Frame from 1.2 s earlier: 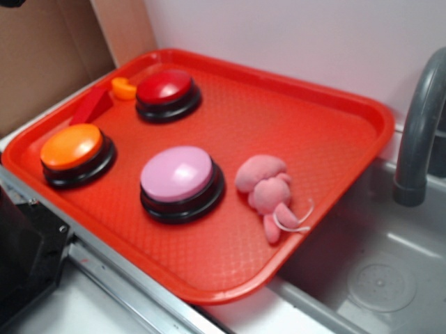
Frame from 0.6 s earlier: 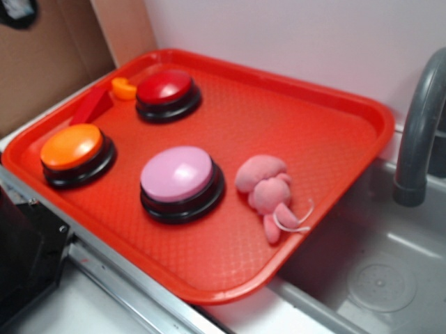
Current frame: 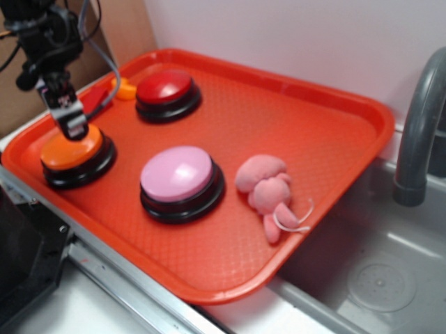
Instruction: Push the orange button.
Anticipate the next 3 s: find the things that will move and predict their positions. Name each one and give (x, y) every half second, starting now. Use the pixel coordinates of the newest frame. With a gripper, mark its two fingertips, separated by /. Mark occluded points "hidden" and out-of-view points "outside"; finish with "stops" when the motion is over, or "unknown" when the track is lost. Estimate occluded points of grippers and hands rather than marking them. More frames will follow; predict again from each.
black robot gripper: (78, 138)/(72, 135) (94, 156)/(87, 151) (88, 148)/(82, 144) (69, 126)/(62, 124) (61, 114)/(54, 113) (53, 104)/(46, 103) (52, 93)/(45, 91)

